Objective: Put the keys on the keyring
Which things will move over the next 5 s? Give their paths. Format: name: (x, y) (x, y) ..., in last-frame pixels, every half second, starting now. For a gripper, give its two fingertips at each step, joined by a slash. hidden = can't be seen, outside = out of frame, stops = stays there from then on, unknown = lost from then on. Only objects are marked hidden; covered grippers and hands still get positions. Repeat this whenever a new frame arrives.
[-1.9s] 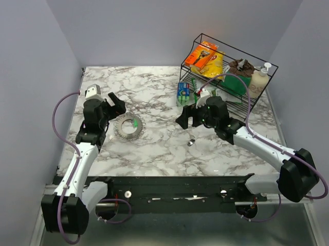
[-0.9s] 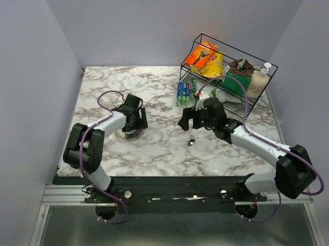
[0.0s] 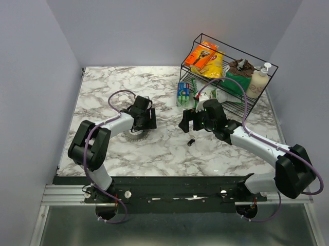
metal disc with keyrings: (136, 129) (143, 131) (143, 131) (143, 131) (143, 131) (143, 131) (143, 131) (143, 131) (147, 136) stops
robot's left gripper: (144, 129)/(156, 128) (150, 129)/(162, 128) (127, 125)/(139, 120) (120, 136)/(130, 127) (122, 135)/(131, 128) (124, 138)/(132, 130) (128, 136)/(135, 128) (130, 135)/(137, 126) (134, 132)/(140, 124) (134, 127)/(141, 119) (128, 127)/(136, 119)
robot's right gripper: (179, 125)/(193, 120) (178, 127)/(192, 122) (168, 127)/(180, 121) (151, 124)/(163, 118) (147, 123)/(157, 117) (140, 125)/(144, 122) (147, 131)/(147, 131) (148, 132)/(148, 132) (148, 141)/(148, 141) (144, 144)/(144, 144) (143, 136)/(143, 136)

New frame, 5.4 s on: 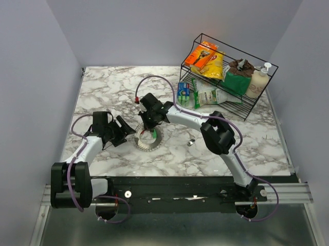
metal disc with keyrings: (149, 137) (150, 133) (154, 129) (156, 127) (157, 126) (156, 128) stops
robot's left gripper: (127, 139)/(135, 131) (135, 146)/(143, 138) (142, 138)/(148, 131) (145, 133)/(147, 132) (145, 127)/(147, 126) (140, 125)/(142, 124) (136, 121)/(141, 119) (133, 128)/(140, 124) (133, 129)/(141, 125) (142, 121)/(150, 118) (142, 120)/(151, 117)
robot's right gripper: (145, 129)/(145, 129) (150, 124)/(150, 124) (155, 123)/(155, 123) (157, 125)/(157, 125) (157, 129)/(157, 129) (150, 134)/(150, 134) (149, 127)/(149, 127) (169, 114)/(169, 114) (169, 116)/(172, 116) (166, 118)/(174, 115) (163, 118)/(174, 114)

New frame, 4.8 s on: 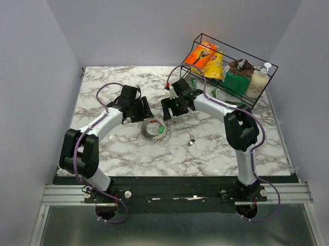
robot's left gripper: (144, 119)/(152, 116) (136, 119)/(145, 115) (124, 123)/(132, 118) (127, 125)/(135, 121) (128, 125)/(136, 120) (129, 125)/(137, 121) (129, 125)/(137, 120) (129, 125)/(137, 120) (129, 124)/(137, 120) (130, 123)/(137, 119) (130, 119)/(138, 115)
robot's right gripper: (164, 120)/(175, 116) (157, 114)/(168, 110) (151, 113)/(161, 109) (151, 114)/(160, 111) (151, 116)/(160, 113) (153, 115)/(160, 113) (154, 118)/(160, 116) (157, 117)/(159, 117) stops

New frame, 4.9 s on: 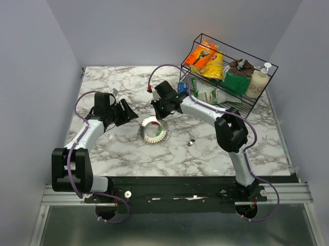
metal disc with keyrings: (154, 130) (151, 129) (149, 129) (147, 131) (152, 134) (155, 134) stops
robot's left gripper: (130, 120)/(137, 116) (131, 112)/(139, 110) (135, 107)/(142, 107) (142, 103)/(146, 107) (147, 105)/(147, 109) (152, 112)/(152, 116) (153, 116)/(153, 120) (154, 116)/(154, 120) (155, 117)/(155, 120) (156, 118)/(156, 122) (156, 121)/(156, 121)
robot's right gripper: (157, 118)/(157, 118) (153, 117)/(153, 117) (148, 122)/(148, 122) (148, 122)/(148, 122) (154, 122)/(154, 122) (155, 122)/(155, 122) stops

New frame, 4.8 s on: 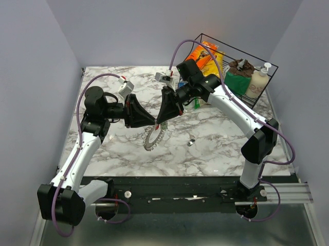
metal disc with keyrings: (155, 136) (155, 134) (156, 130) (159, 128) (159, 130) (158, 132) (158, 132) (157, 131) (161, 130) (161, 127) (161, 127)
robot's left gripper: (156, 120)/(156, 122) (156, 121)/(156, 121) (157, 116)/(157, 116) (157, 113)/(157, 113) (157, 115)/(157, 115) (158, 116)/(158, 116) (158, 116)/(158, 116) (159, 110)/(158, 118) (158, 105)/(158, 115) (157, 108)/(157, 118) (156, 115)/(157, 124)
robot's right gripper: (157, 121)/(157, 121) (157, 121)/(157, 121) (158, 119)/(156, 108) (165, 119)/(163, 107) (164, 114)/(163, 105) (160, 115)/(160, 109) (160, 114)/(160, 114) (160, 114)/(160, 114) (162, 112)/(162, 112) stops

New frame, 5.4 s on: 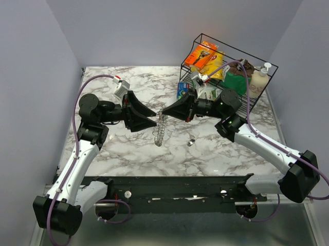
metal disc with keyrings: (160, 128) (162, 128) (161, 129) (161, 129) (161, 130) (163, 130) (163, 130) (158, 134) stops
robot's left gripper: (156, 114)/(157, 122) (157, 115)/(156, 125) (157, 112)/(157, 122) (158, 112)/(158, 121) (158, 113)/(158, 118) (158, 114)/(158, 115) (151, 103)/(152, 108) (154, 101)/(154, 101) (153, 108)/(153, 108) (154, 114)/(154, 116) (154, 115)/(154, 117)
robot's right gripper: (163, 110)/(163, 110) (162, 110)/(162, 110) (162, 111)/(162, 111) (162, 110)/(162, 110) (162, 110)/(162, 110) (161, 110)/(161, 110) (159, 113)/(159, 113) (159, 114)/(159, 114) stops

